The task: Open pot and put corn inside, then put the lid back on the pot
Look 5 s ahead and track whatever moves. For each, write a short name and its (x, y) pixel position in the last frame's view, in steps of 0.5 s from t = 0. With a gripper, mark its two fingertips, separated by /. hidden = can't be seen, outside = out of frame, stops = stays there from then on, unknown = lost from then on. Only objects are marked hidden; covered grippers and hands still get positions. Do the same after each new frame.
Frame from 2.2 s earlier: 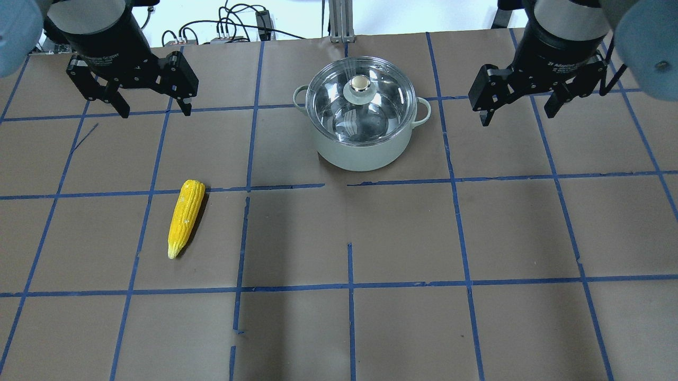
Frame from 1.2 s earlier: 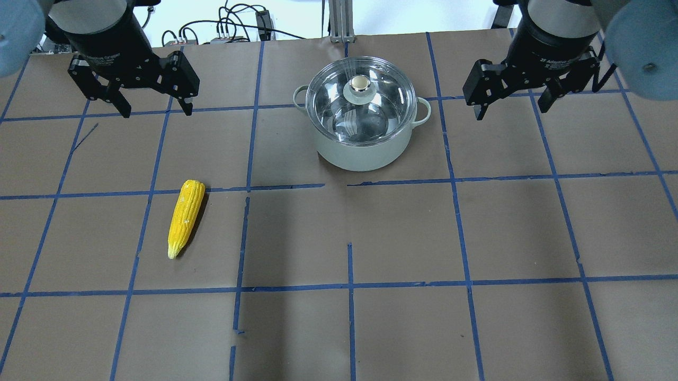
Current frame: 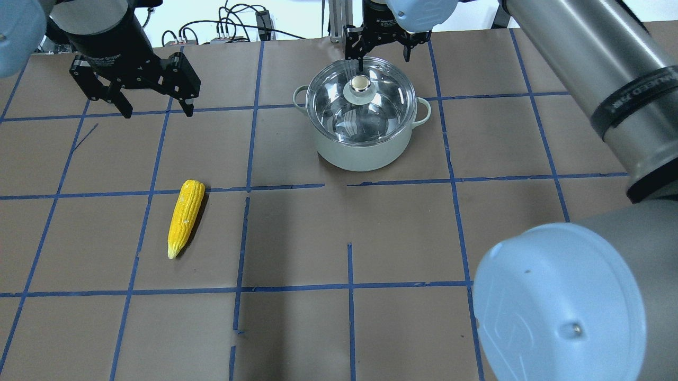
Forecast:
glass pot lid: (361, 101) (361, 101) (361, 101) (361, 101) (362, 100) (367, 100) (381, 83) (434, 55) (490, 39) (499, 36) (497, 38)
robot's left gripper: (132, 113)/(188, 110) (130, 122)/(186, 121) (130, 125)/(186, 125) (130, 125)/(186, 125) (130, 125)/(186, 125) (130, 125)/(186, 125) (129, 125)/(185, 125) (120, 129)/(176, 130) (134, 147)/(181, 148) (151, 176)/(190, 179) (162, 194)/(197, 198)
robot's right gripper: (355, 62)/(396, 53) (340, 75)/(379, 65) (337, 81)/(375, 72) (339, 84)/(374, 75) (341, 80)/(371, 72) (348, 79)/(367, 74) (352, 64)/(372, 59) (411, 29)/(432, 23) (473, 11)/(495, 6) stops

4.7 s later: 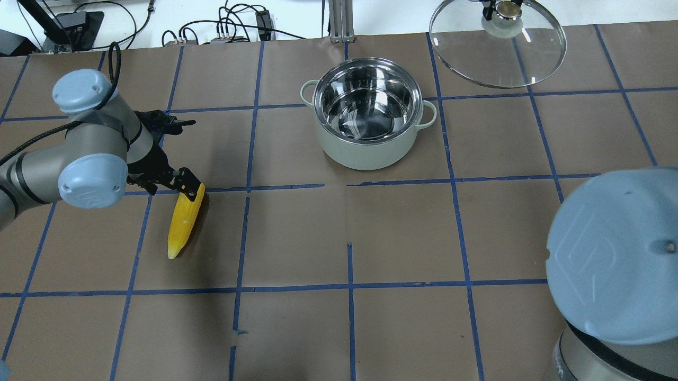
glass pot lid: (498, 37) (496, 38) (495, 38) (495, 38) (494, 38) (494, 37) (494, 37) (489, 38) (479, 39) (462, 51) (458, 81)
yellow corn cob: (185, 217) (185, 216) (184, 210) (190, 199) (244, 147) (297, 101) (336, 93) (350, 99) (365, 106) (371, 106) (372, 106)
robot's left gripper: (154, 188)/(191, 192) (169, 198)/(203, 202) (178, 201)/(200, 202) (182, 179)/(197, 179) (216, 113)/(228, 113) (292, 78)/(303, 77) (327, 70)/(338, 69) (333, 76)/(354, 74) (300, 62)/(338, 58) (231, 71)/(272, 69) (168, 92)/(216, 90)
robot's right gripper: (475, 11)/(497, 6) (473, 12)/(495, 7) (472, 11)/(494, 6) (471, 10)/(494, 6) (471, 10)/(493, 5) (470, 10)/(492, 5) (470, 10)/(492, 5) (466, 11)/(488, 6) (458, 11)/(480, 5) (436, 23)/(458, 17) (434, 55)/(456, 48)

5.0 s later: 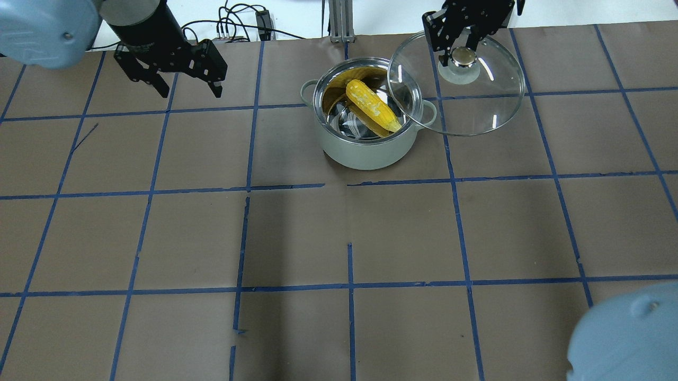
glass pot lid: (458, 83) (457, 113) (438, 109) (401, 101) (387, 90) (378, 90) (371, 93) stops
robot's left gripper: (166, 92)/(215, 91) (142, 99)/(198, 100) (134, 103)/(191, 103) (136, 106)/(192, 105) stops
robot's right gripper: (434, 57)/(456, 50) (438, 88)/(460, 82) (417, 82)/(439, 78) (379, 77)/(400, 73) (368, 67)/(388, 64) (359, 68)/(379, 65) (351, 69)/(370, 66) (350, 68)/(369, 65) (348, 70)/(367, 67) stops

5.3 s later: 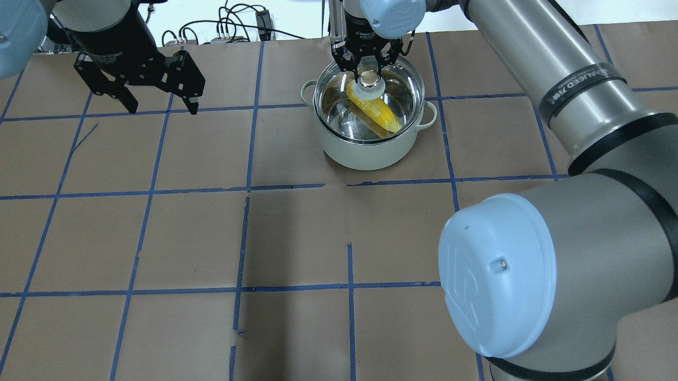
robot's right gripper: (350, 75)/(368, 72) (347, 76)/(367, 73) (340, 74)/(374, 69) (338, 68)/(374, 63) (334, 60)/(370, 55) (327, 57)/(363, 52) (322, 61)/(358, 56) (324, 67)/(359, 62) (325, 72)/(361, 66) (327, 73)/(363, 67) (335, 54)/(373, 49)

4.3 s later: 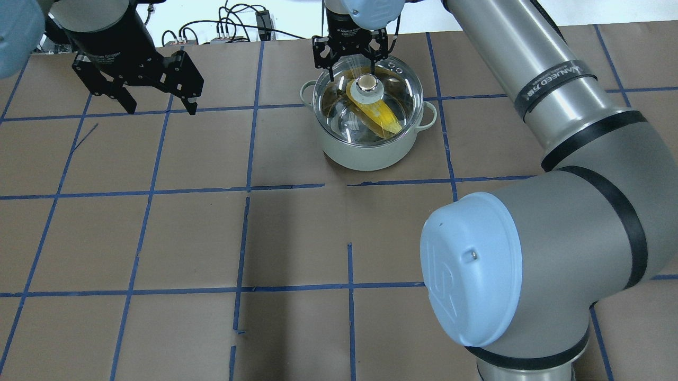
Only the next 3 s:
robot's right gripper: (326, 73)/(362, 68) (328, 66)/(365, 61) (360, 35)/(401, 31) (424, 34)/(470, 29) (450, 70)/(504, 66) (450, 81)/(504, 76) (443, 93)/(496, 88)

